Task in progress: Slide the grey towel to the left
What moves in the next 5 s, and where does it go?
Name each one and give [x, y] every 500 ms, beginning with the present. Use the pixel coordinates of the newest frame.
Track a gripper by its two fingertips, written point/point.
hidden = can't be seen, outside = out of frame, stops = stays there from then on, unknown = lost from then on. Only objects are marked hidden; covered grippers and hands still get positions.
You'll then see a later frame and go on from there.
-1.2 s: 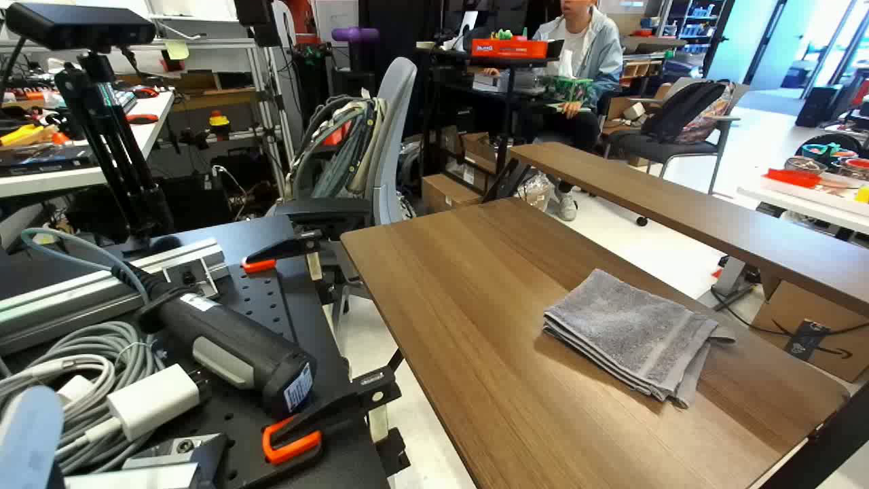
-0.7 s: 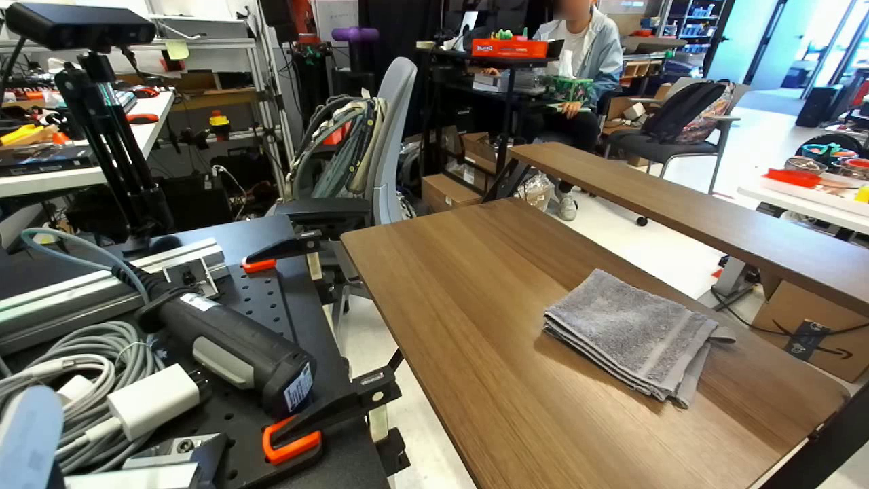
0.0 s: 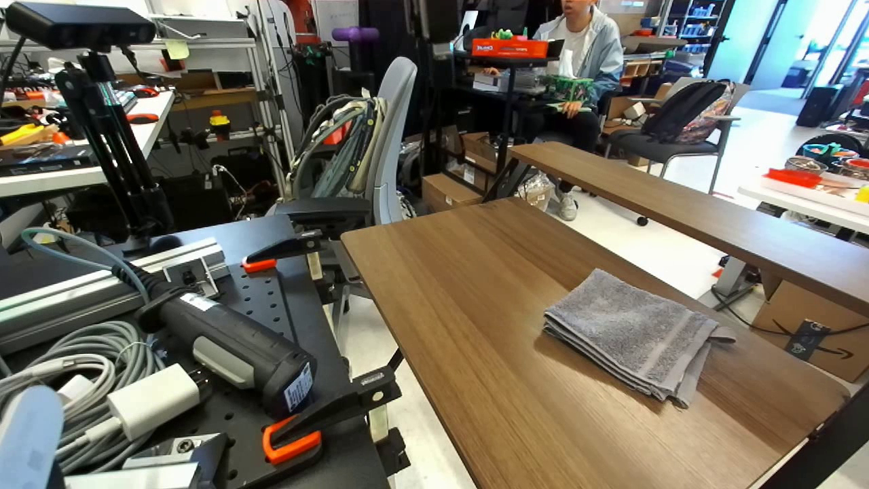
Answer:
grey folded towel: [634, 333] [634, 333] [634, 333] [634, 333] [634, 333] [632, 332] [598, 314] [543, 283] [497, 254] [476, 244] [468, 247]
gripper: [445, 85]/[431, 75] [534, 173]/[512, 150] [578, 238]/[554, 204] [614, 272]/[588, 235] [653, 320]/[625, 275] [635, 361]/[611, 314] [600, 349]/[575, 309] [548, 320]/[521, 291] [503, 279]/[478, 261] [484, 267]/[461, 251] [471, 234]/[449, 220]

